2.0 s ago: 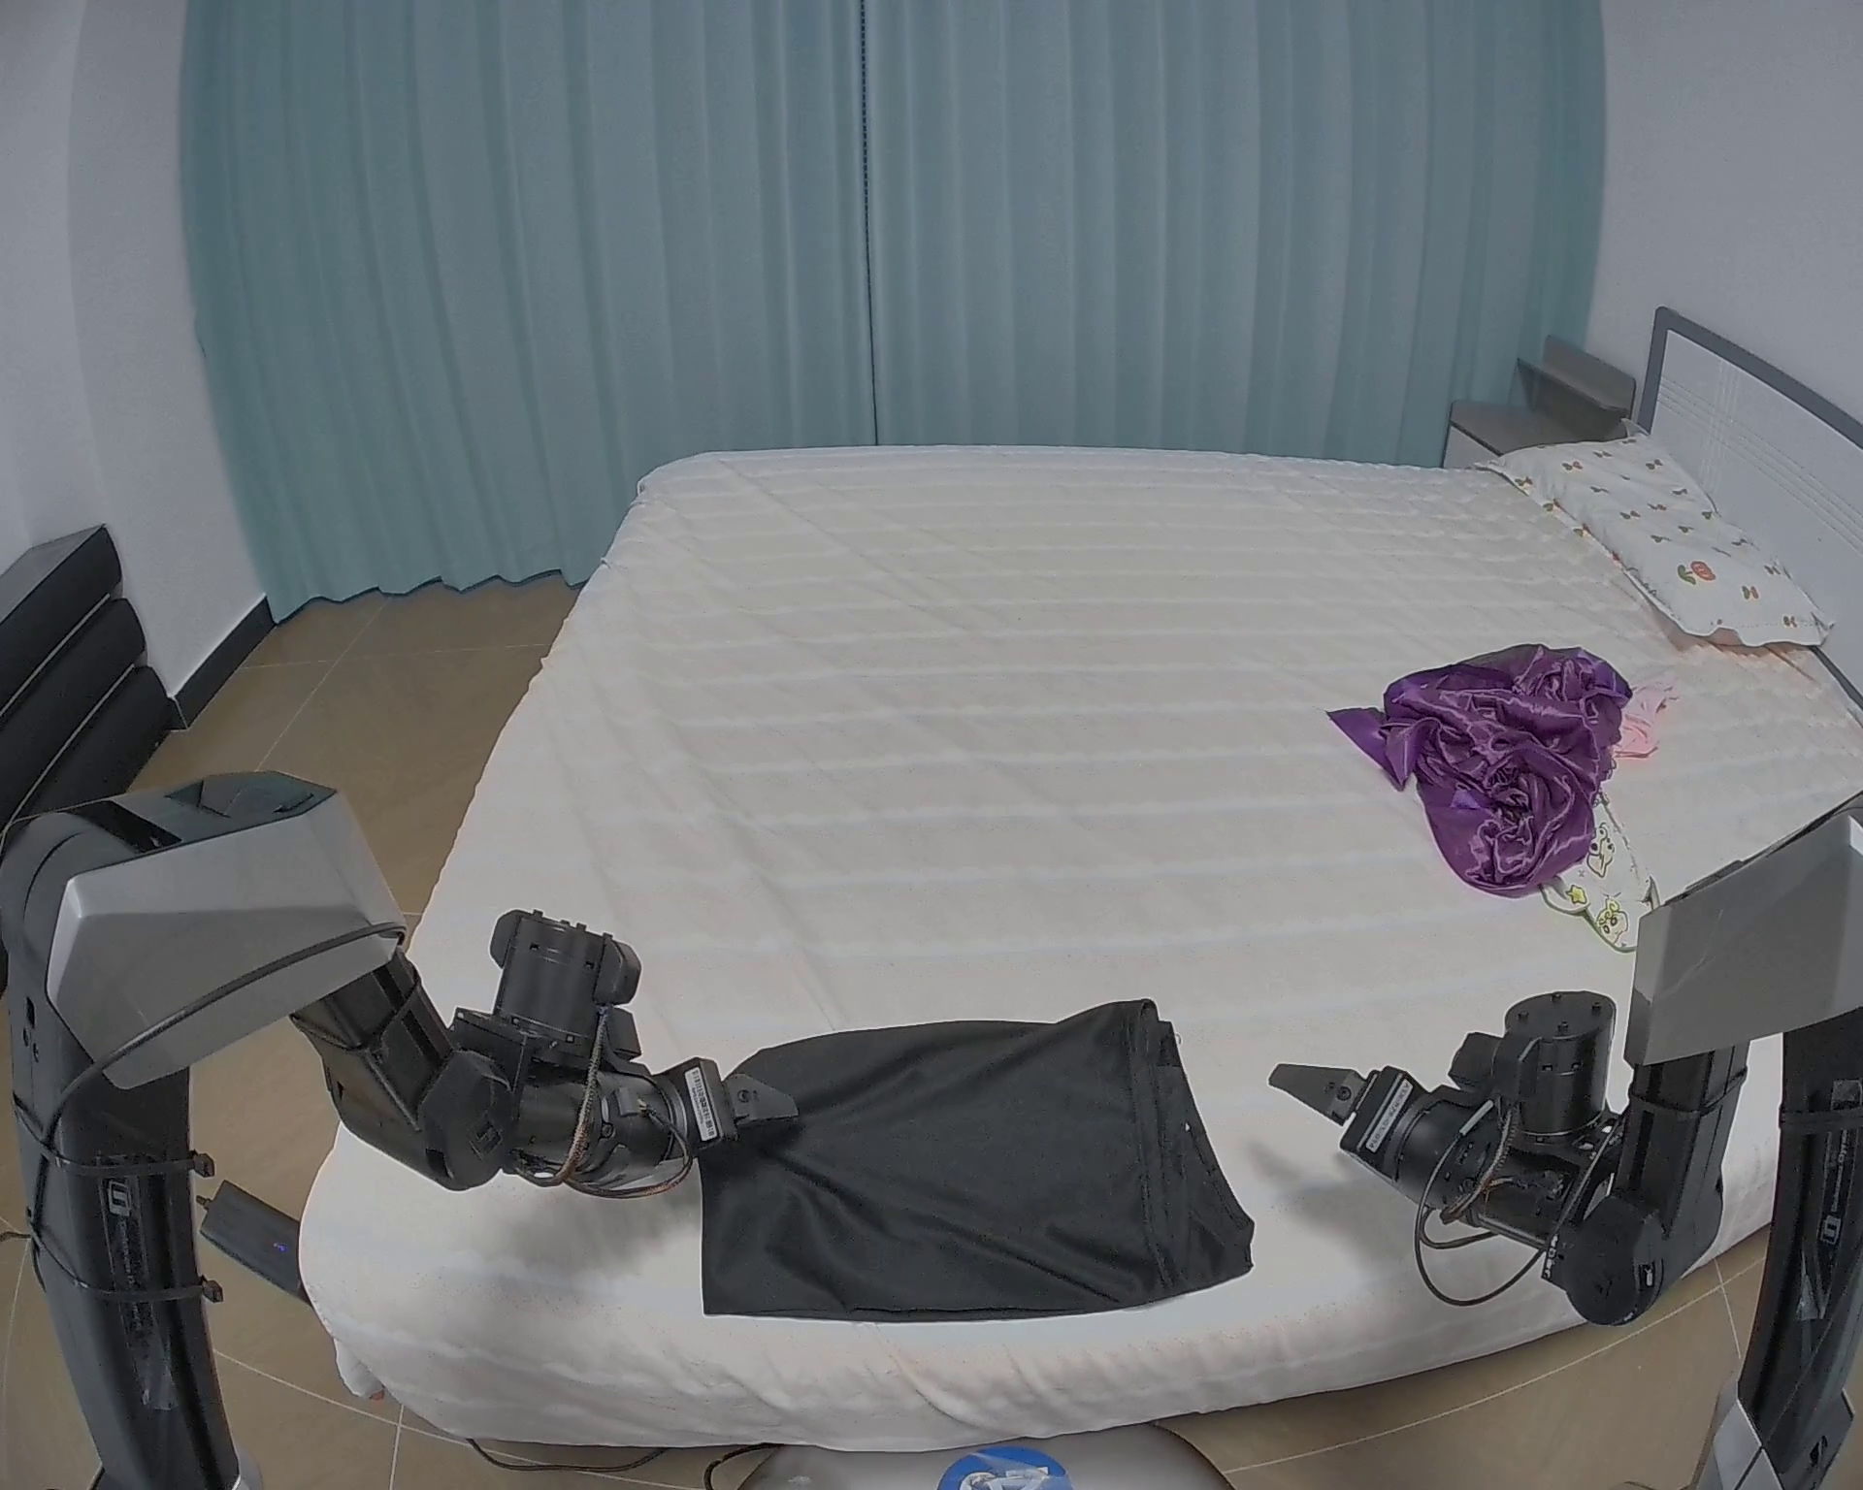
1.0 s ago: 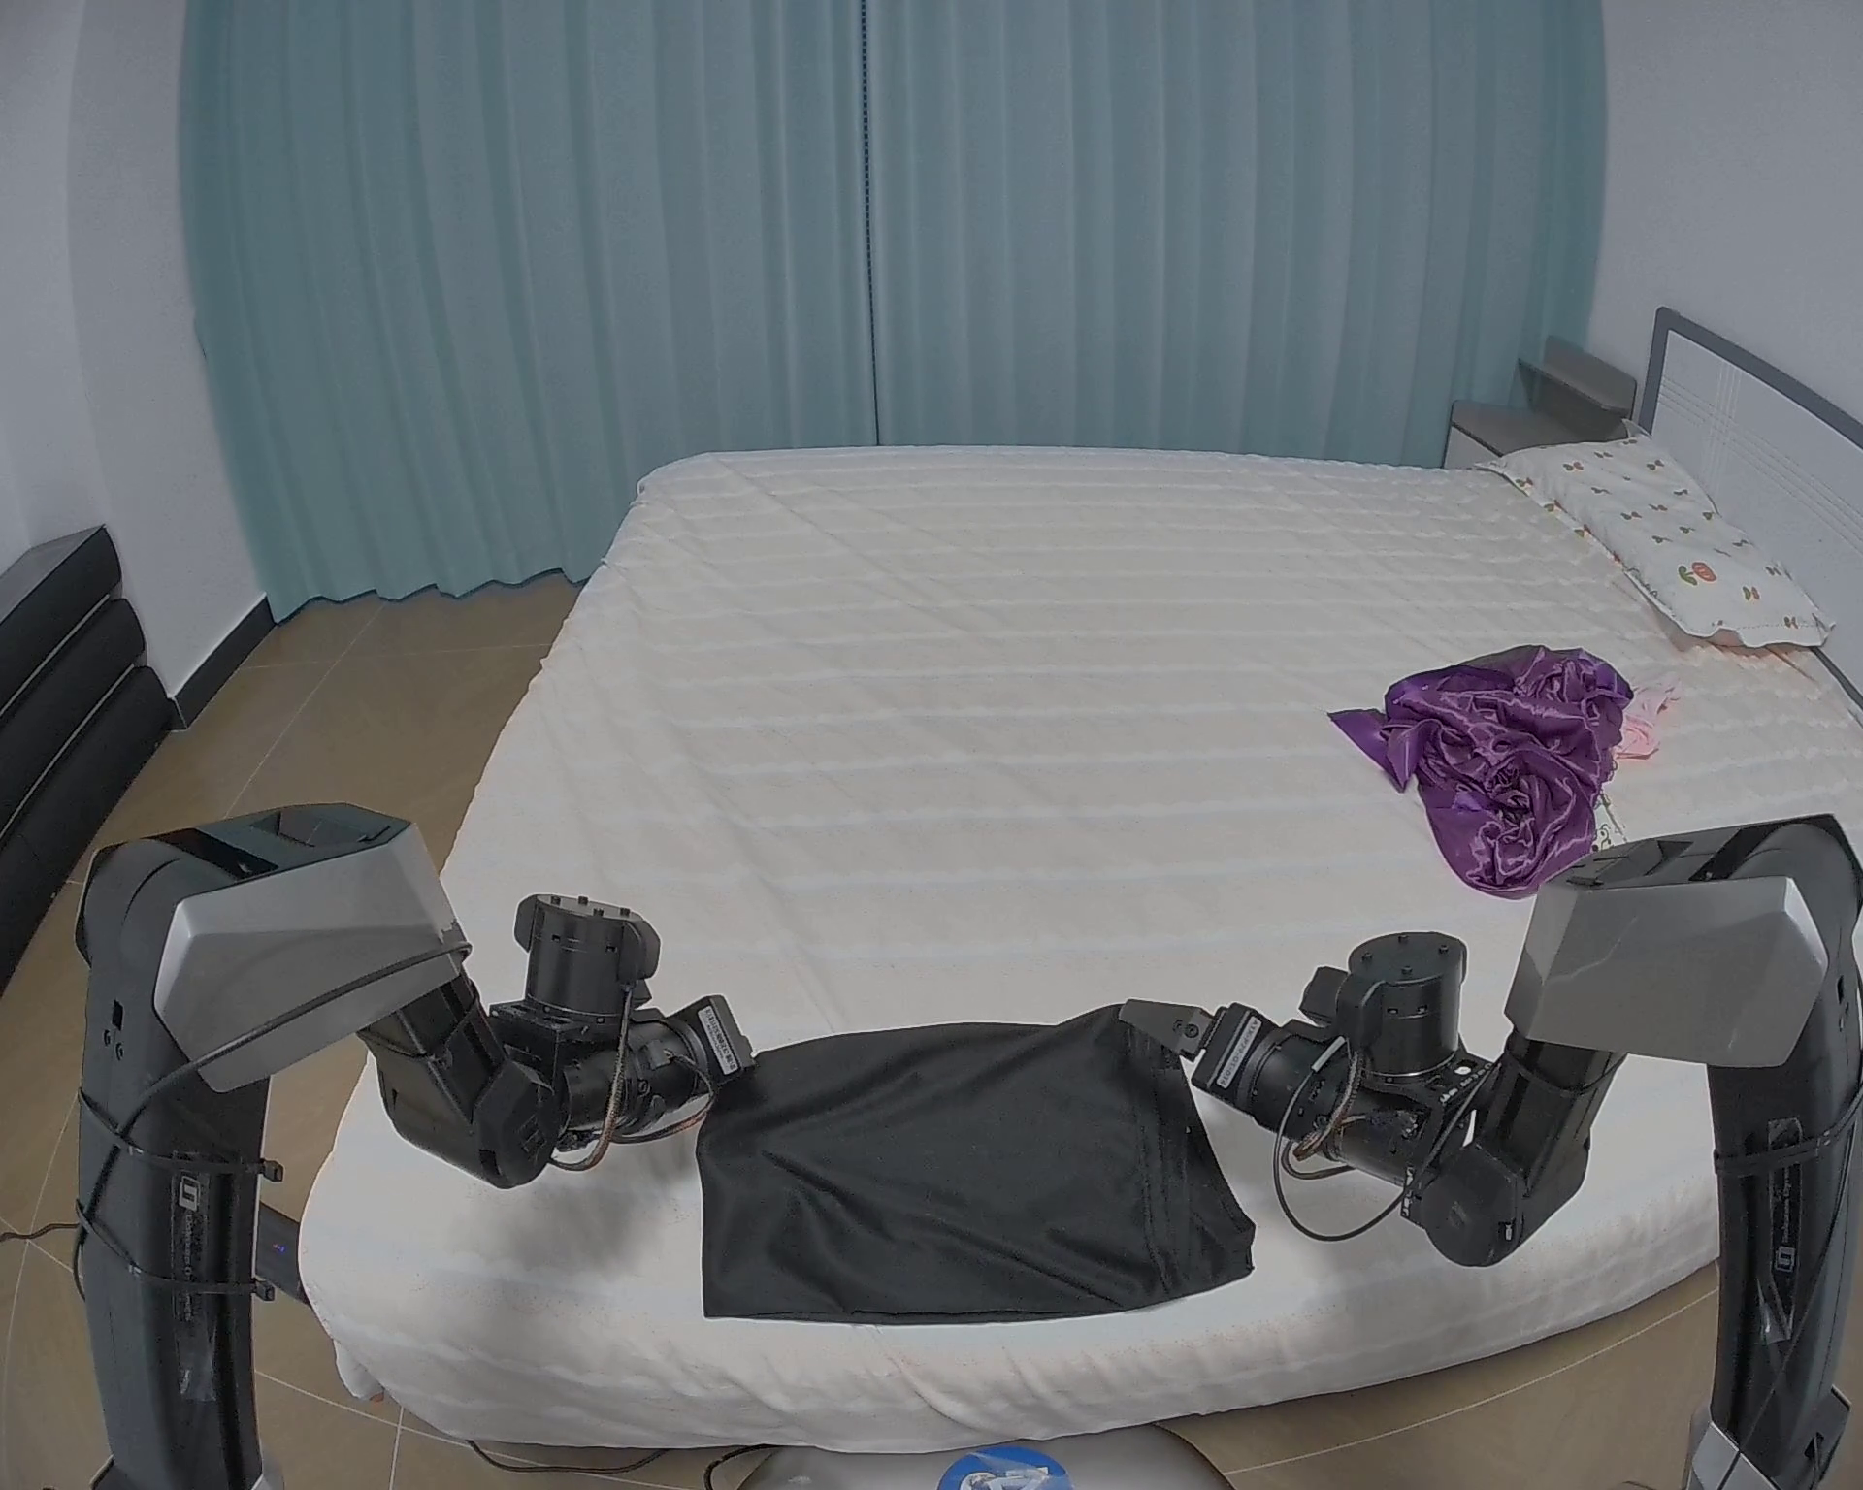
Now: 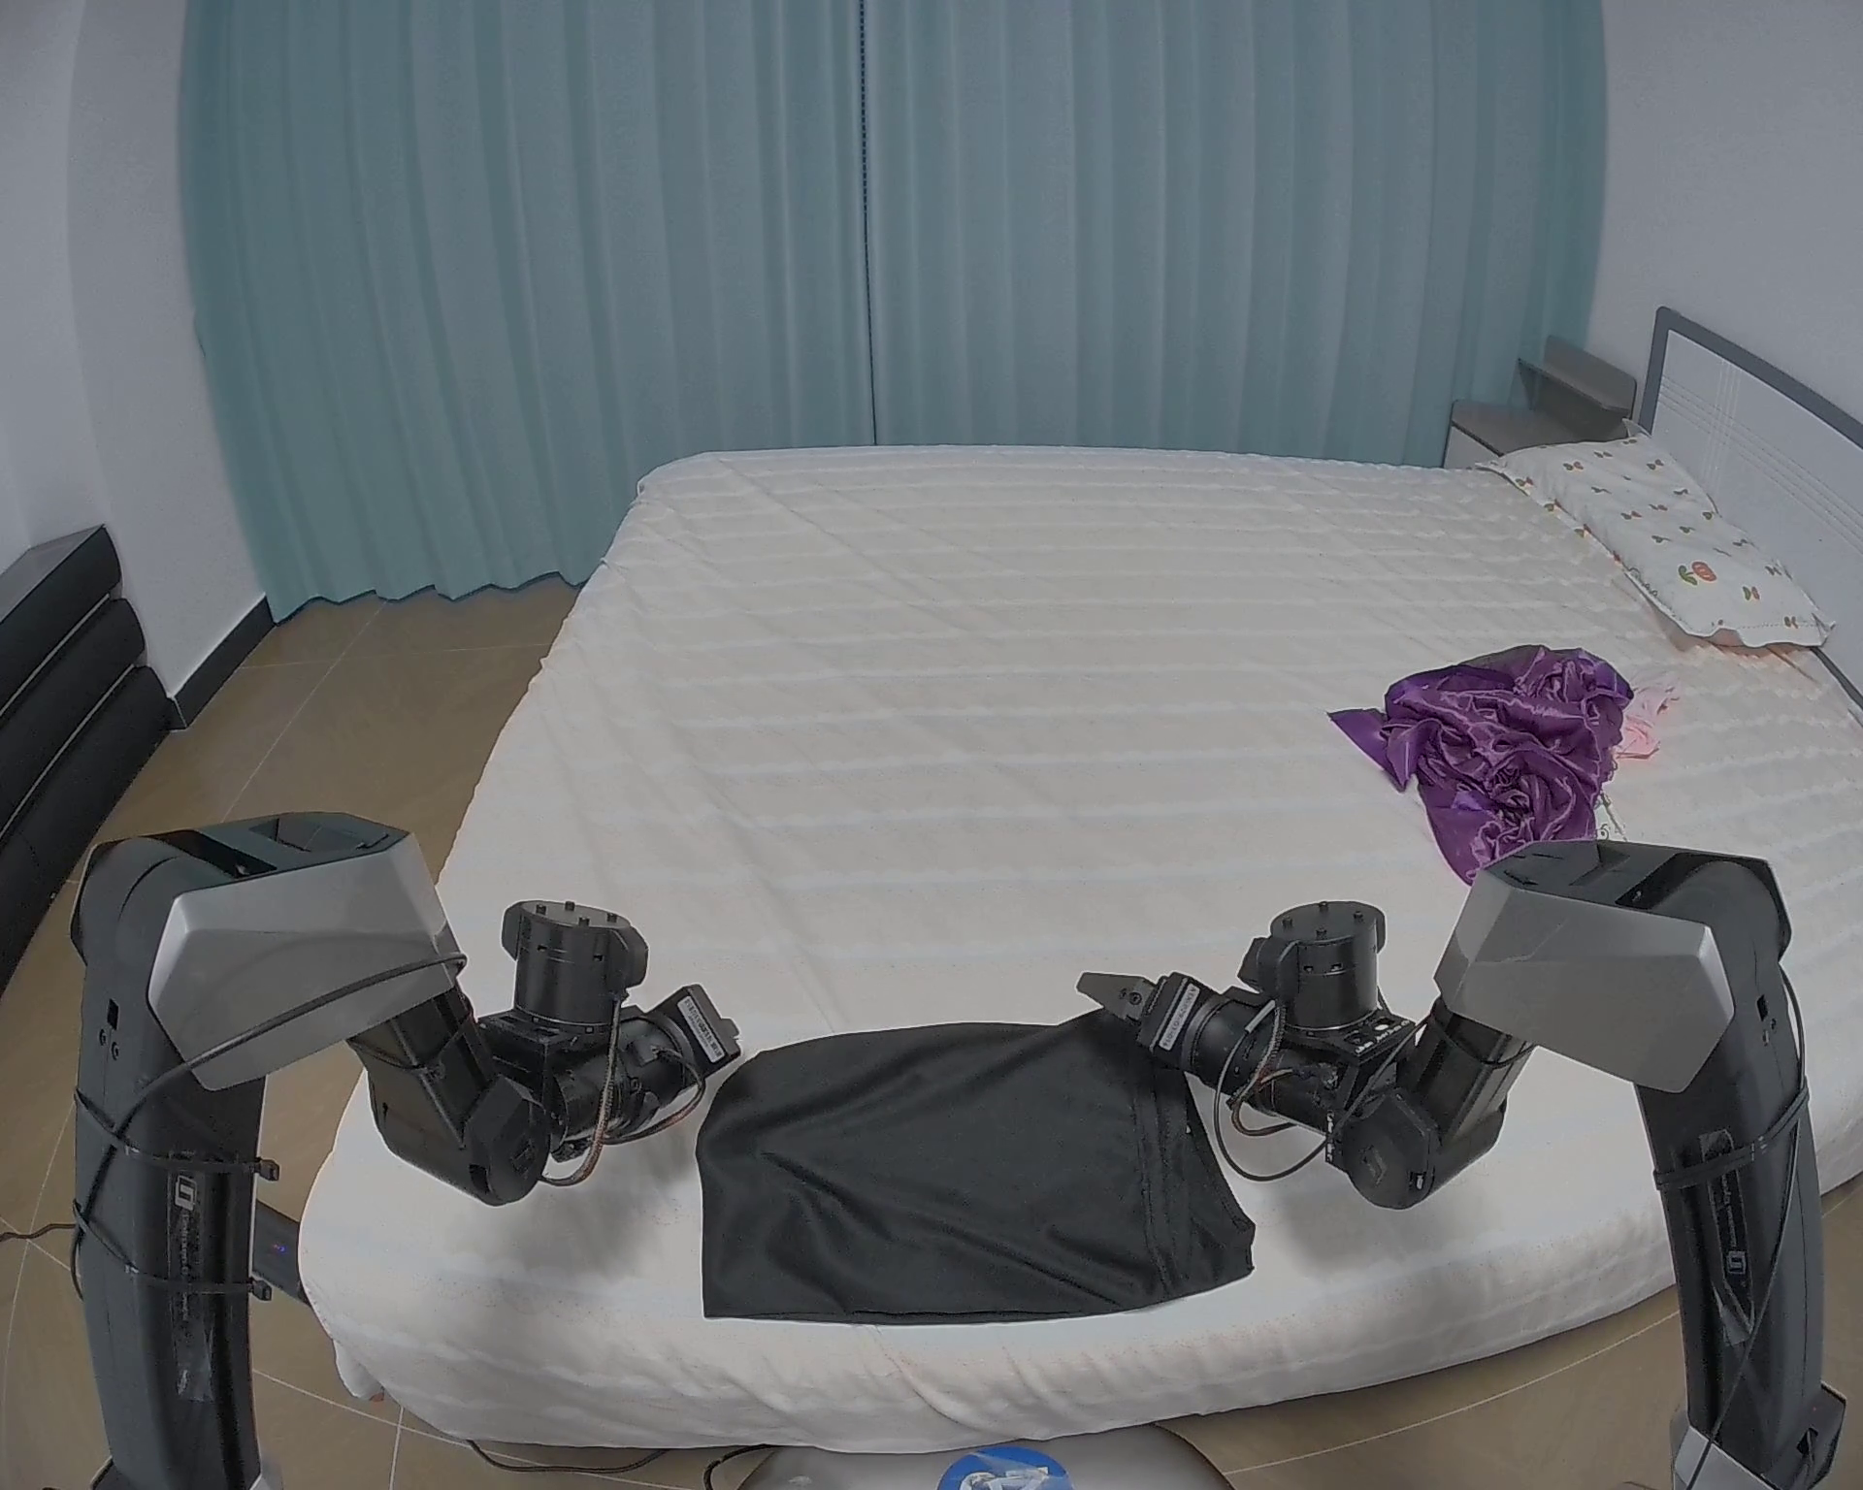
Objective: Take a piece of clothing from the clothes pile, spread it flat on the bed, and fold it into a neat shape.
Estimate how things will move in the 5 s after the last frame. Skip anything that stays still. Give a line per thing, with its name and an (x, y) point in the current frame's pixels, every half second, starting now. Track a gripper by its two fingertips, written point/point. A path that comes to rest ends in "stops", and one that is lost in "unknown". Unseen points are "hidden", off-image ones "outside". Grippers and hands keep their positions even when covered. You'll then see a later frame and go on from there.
robot's left gripper: (708, 1051)/(745, 1025) (722, 1124)/(825, 1074) (737, 1077)/(746, 1073) (733, 1076)/(741, 1072) (730, 1077)/(738, 1073) (717, 1094)/(758, 1074) (666, 1087)/(758, 1028) (617, 1052)/(694, 984) stops
robot's right gripper: (1090, 971)/(1176, 1020) (1092, 967)/(1177, 1016) (1093, 962)/(1177, 1012) (1081, 956)/(1165, 1006) (1133, 989)/(1138, 991) (1122, 970)/(1170, 999) (1131, 1060)/(1218, 1102) (1079, 1209)/(1180, 1217) (1160, 1242)/(1166, 1241) (1201, 1247)/(1208, 1246) (1158, 1135)/(1258, 1140)

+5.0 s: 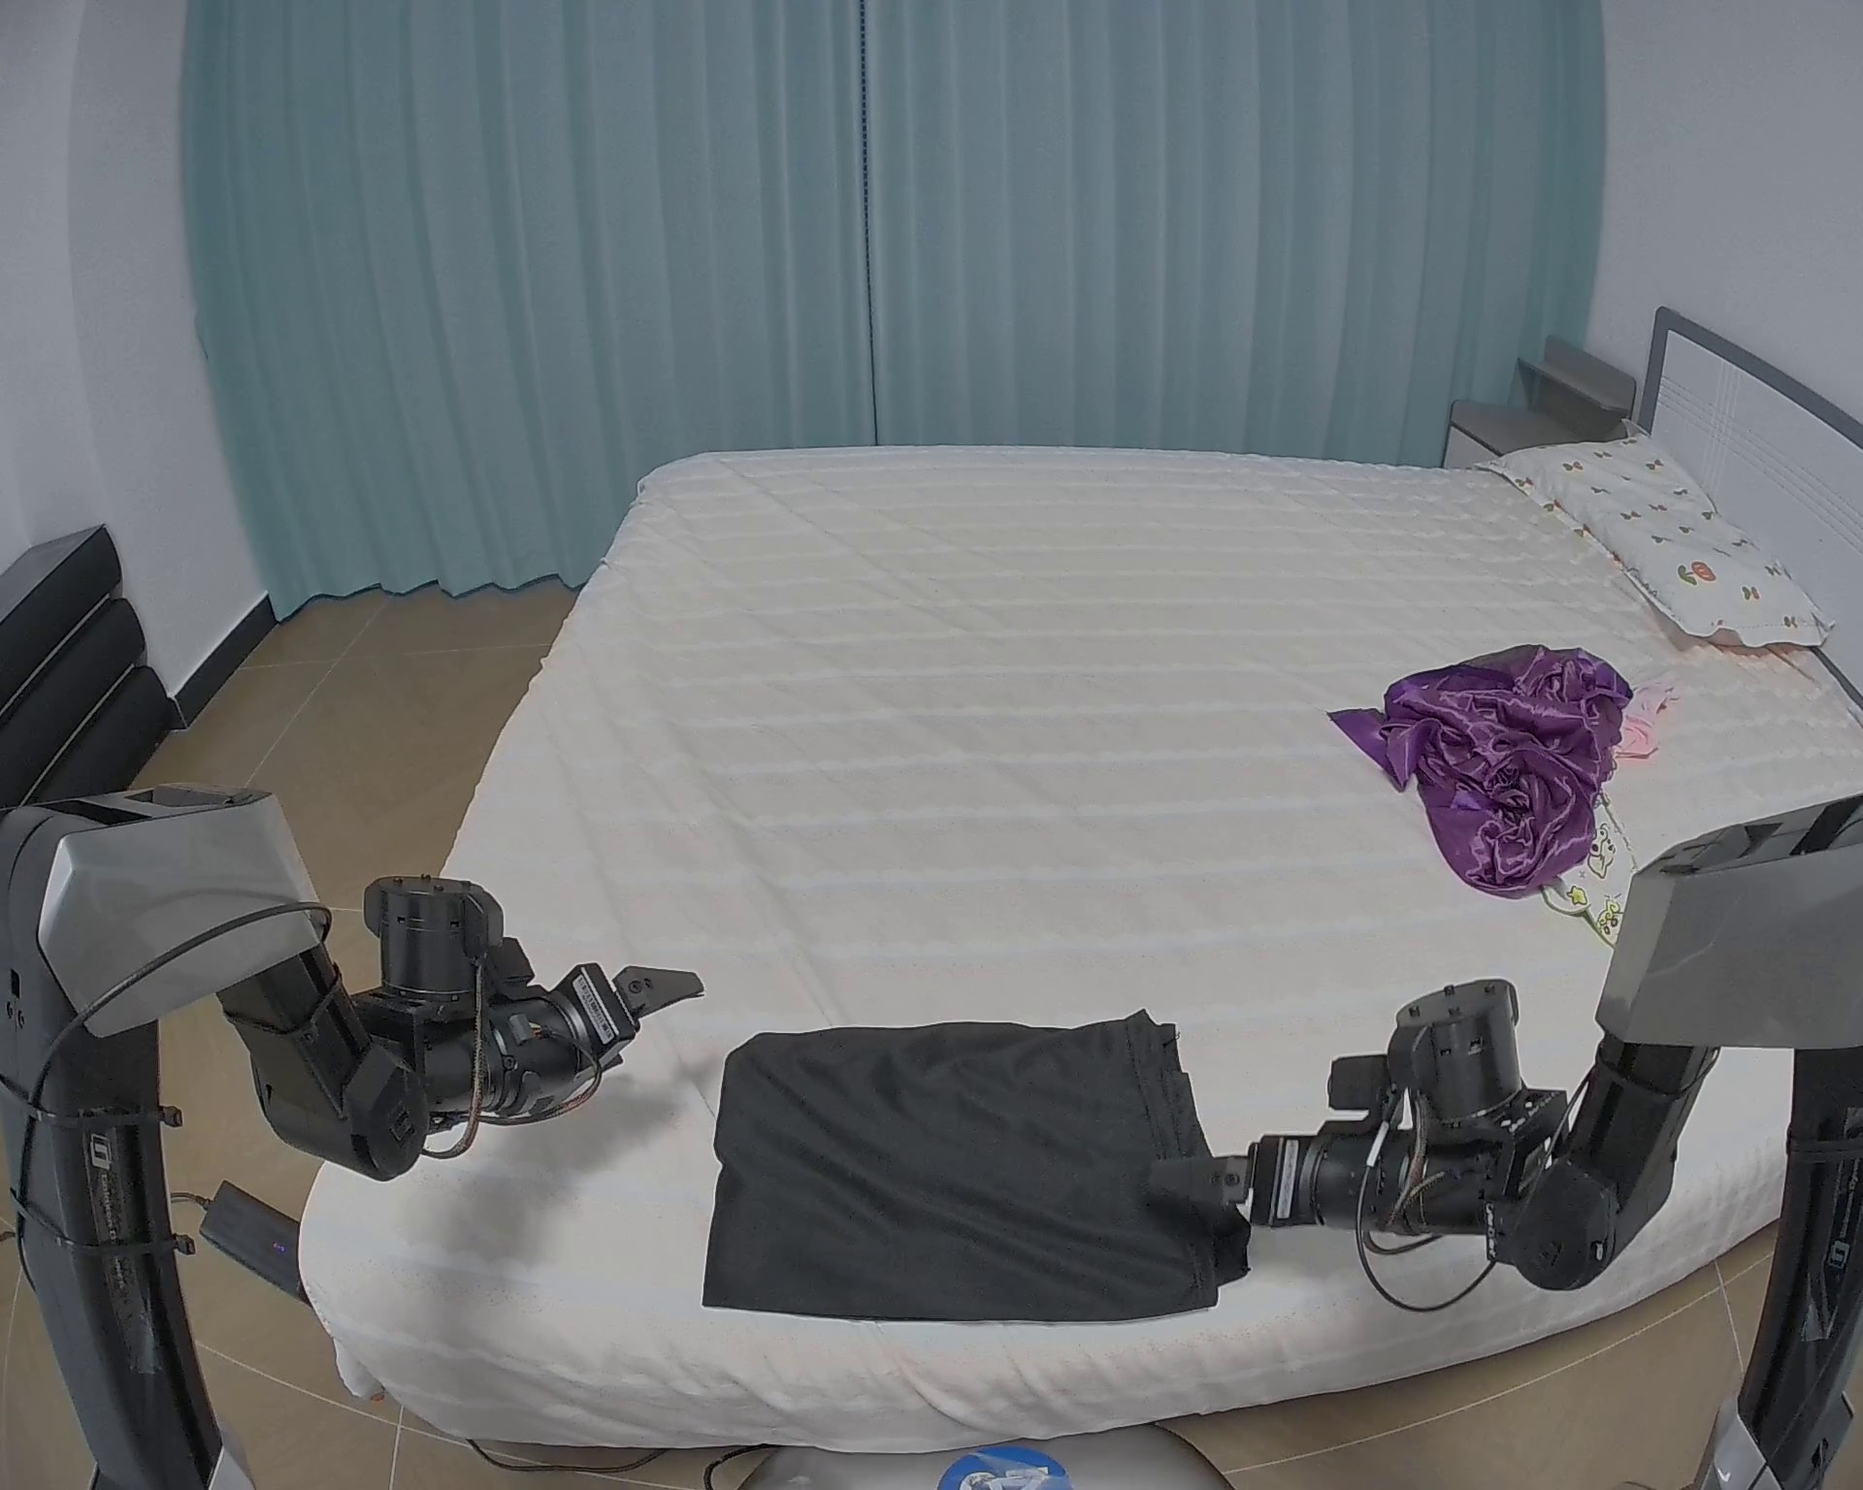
robot's left gripper: (620, 1053)/(699, 985) (621, 1056)/(700, 988) (622, 1059)/(701, 991) (626, 1062)/(706, 995) (626, 1064)/(706, 997) (627, 1064)/(706, 997) (572, 971)/(657, 897) (439, 868)/(536, 786) (239, 897)/(335, 828) (5, 1067)/(76, 1075) (50, 1221)/(159, 1266)
robot's right gripper: (1158, 1135)/(1258, 1140) (1100, 973)/(1196, 1014) (1102, 1003)/(1149, 1022) (1150, 998)/(1155, 1001) (1157, 977)/(1162, 980) (1131, 952)/(1209, 995) (1233, 859)/(1322, 923) (1470, 778)/(1557, 840) (1765, 931)/(1825, 922) (1846, 1128)/outside (1779, 1231)/outside

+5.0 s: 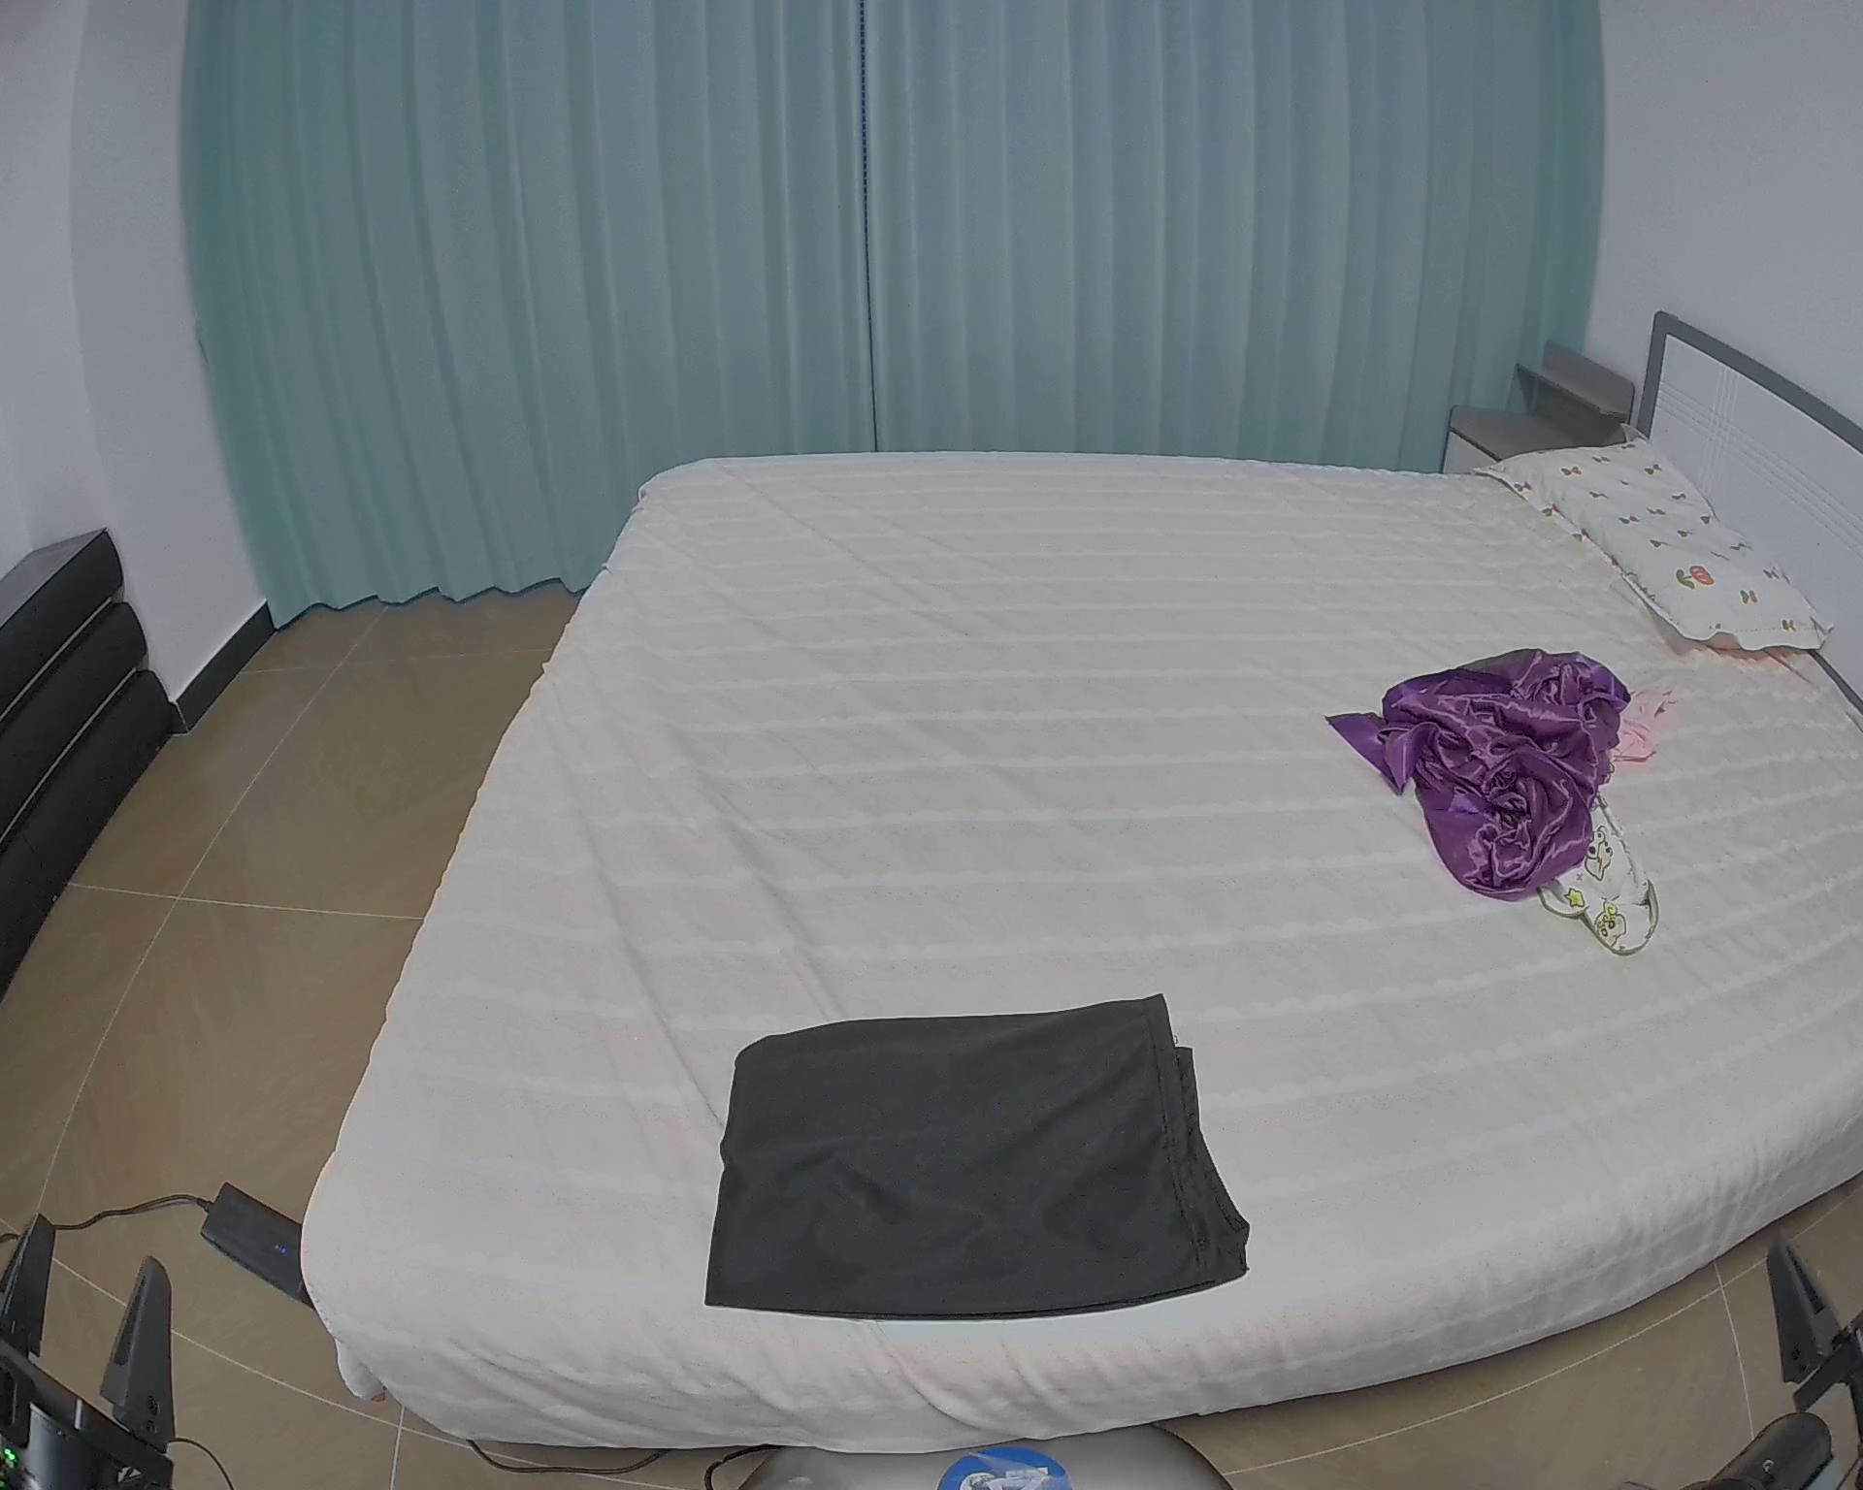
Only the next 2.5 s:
robot's left gripper: (50, 1221)/(159, 1266) (99, 1244)/(234, 1325) stops
robot's right gripper: (1779, 1231)/outside (1737, 1260)/(1840, 1189) (1775, 1215)/outside (1724, 1270)/(1823, 1193) (1755, 1247)/(1851, 1186) (1758, 1246)/(1853, 1185)

